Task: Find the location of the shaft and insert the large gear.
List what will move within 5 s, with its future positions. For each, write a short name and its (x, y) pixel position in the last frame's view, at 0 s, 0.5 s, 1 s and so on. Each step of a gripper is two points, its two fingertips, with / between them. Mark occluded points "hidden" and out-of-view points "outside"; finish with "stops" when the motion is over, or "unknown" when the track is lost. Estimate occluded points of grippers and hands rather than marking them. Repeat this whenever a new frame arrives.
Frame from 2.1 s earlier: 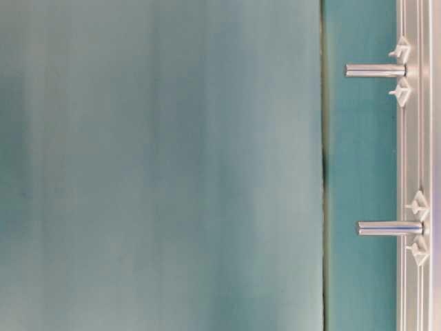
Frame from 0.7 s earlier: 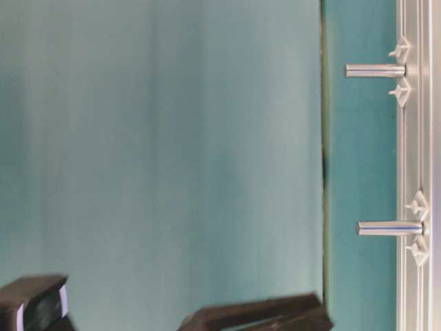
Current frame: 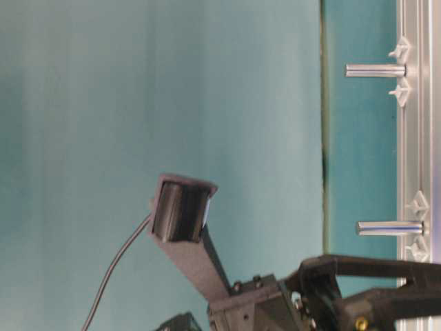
robot's left gripper: (430, 243)/outside (428, 222)/outside outside outside outside outside outside (351, 160)/(389, 168) (253, 104)/(278, 105) (278, 64)/(307, 56) (296, 50)/(328, 41)

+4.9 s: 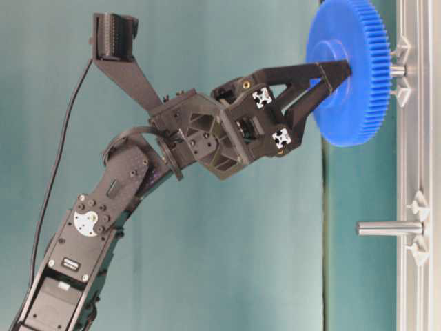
large blue gear: (349, 70) (345, 68) (345, 68) (345, 68) (346, 68) (367, 69) (388, 69) (392, 70) stops
robot's left gripper: (297, 52)/(328, 42) (292, 61)/(322, 51) (293, 62)/(322, 52) (300, 66)/(329, 58) (300, 68)/(329, 59) (304, 74)/(338, 55) (311, 61)/(349, 43) (281, 65)/(313, 48) (202, 120)/(206, 104) (185, 159)/(184, 156) (153, 213)/(143, 225)

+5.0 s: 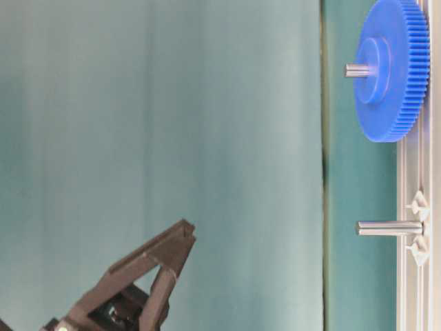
robot's left gripper: (152, 214)/(143, 225) (155, 224)/(145, 237) (153, 229)/(140, 242) (152, 228)/(140, 241) (157, 231)/(145, 244) (157, 230)/(145, 244) stops

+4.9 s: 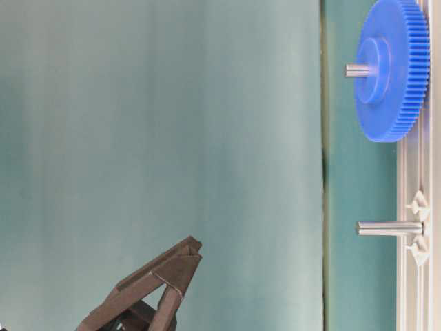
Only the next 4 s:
robot's left gripper: (159, 230)/(149, 243) (160, 230)/(149, 243) (160, 230)/(149, 243) (166, 228)/(157, 241) stops

